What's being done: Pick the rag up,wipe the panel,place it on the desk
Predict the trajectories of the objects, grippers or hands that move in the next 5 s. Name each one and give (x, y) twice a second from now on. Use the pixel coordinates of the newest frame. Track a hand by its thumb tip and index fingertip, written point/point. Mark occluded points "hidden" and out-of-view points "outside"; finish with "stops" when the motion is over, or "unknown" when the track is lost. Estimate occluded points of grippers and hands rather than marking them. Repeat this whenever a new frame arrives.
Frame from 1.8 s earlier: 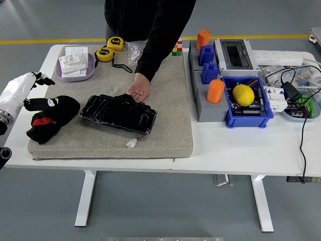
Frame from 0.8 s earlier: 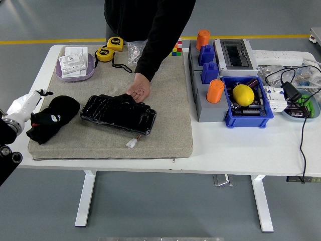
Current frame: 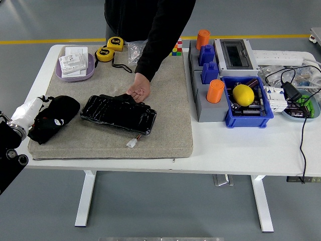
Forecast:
black and red rag: (53, 118) (53, 118) (53, 118) (53, 118) (54, 119) (54, 120) (52, 120) (52, 122) (51, 117) (60, 106) (69, 104)
white and black robot hand: (68, 122)/(54, 98) (68, 124)/(53, 101) (67, 125)/(52, 102) (68, 123)/(52, 103) (68, 122)/(51, 105) (67, 121)/(50, 107) (65, 120)/(48, 108) (64, 120)/(47, 109) (63, 116)/(45, 105) (72, 105)/(53, 94) (82, 103)/(63, 91)

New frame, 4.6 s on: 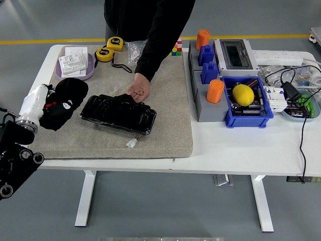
black and red rag: (63, 103) (71, 104) (82, 107) (95, 111) (111, 114) (126, 118) (138, 124) (144, 126) (135, 121) (121, 116) (107, 111)
white and black robot hand: (76, 102)/(57, 91) (84, 103)/(65, 91) (94, 106)/(76, 94) (108, 111)/(91, 97) (123, 116)/(107, 100) (137, 120)/(123, 103) (149, 128)/(137, 108) (155, 129)/(143, 109) (147, 124)/(134, 105) (133, 118)/(119, 100) (119, 112)/(104, 96)

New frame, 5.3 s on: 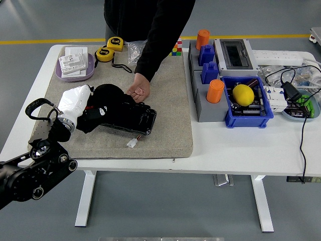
black and red rag: (99, 108) (85, 103) (80, 102) (86, 104) (101, 108) (116, 113) (128, 118) (135, 121) (129, 119) (115, 113) (102, 109)
white and black robot hand: (111, 109)/(96, 93) (96, 104)/(80, 89) (91, 103)/(75, 88) (97, 105)/(81, 90) (113, 110)/(98, 93) (127, 115)/(114, 97) (139, 121)/(127, 102) (146, 125)/(135, 105) (140, 122)/(128, 103) (126, 116)/(112, 99) (112, 111)/(98, 95)

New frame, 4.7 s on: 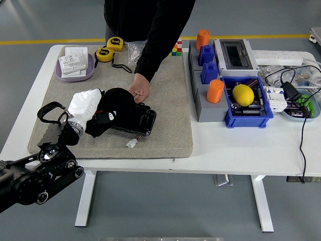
black and red rag: (109, 111) (96, 108) (87, 105) (86, 106) (104, 110) (118, 115) (130, 123) (137, 126) (135, 124) (121, 117) (107, 111)
white and black robot hand: (120, 113)/(106, 97) (107, 110)/(92, 94) (98, 107)/(83, 91) (97, 107)/(81, 92) (115, 112)/(101, 96) (129, 118)/(117, 101) (140, 126)/(130, 108) (148, 129)/(139, 110) (145, 128)/(137, 109) (132, 119)/(121, 102) (117, 114)/(105, 97)

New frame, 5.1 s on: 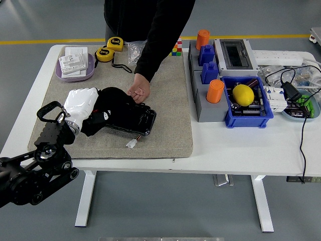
black and red rag: (104, 110) (93, 108) (82, 107) (70, 106) (56, 107) (51, 114) (52, 119) stops
white and black robot hand: (114, 113)/(102, 96) (104, 110)/(91, 93) (93, 109)/(79, 93) (80, 107)/(65, 92) (67, 108)/(51, 93) (62, 115)/(46, 101) (63, 121)/(46, 106) (69, 123)/(49, 105) (73, 116)/(51, 101) (77, 99)/(57, 88) (76, 73)/(62, 64)
human hand on the left: outside outside outside outside outside outside outside (104, 21)/(102, 21) (88, 32)/(75, 38) (88, 42)/(74, 44) (97, 44)/(78, 45)

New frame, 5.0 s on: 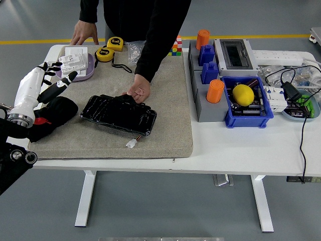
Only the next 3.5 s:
white and black robot hand: (76, 73)/(62, 64) (77, 77)/(74, 76) (63, 69)/(70, 72) (59, 62)/(64, 65) (54, 54)/(59, 57) (53, 48)/(59, 50) (50, 45)/(55, 47) (52, 51)/(57, 53)

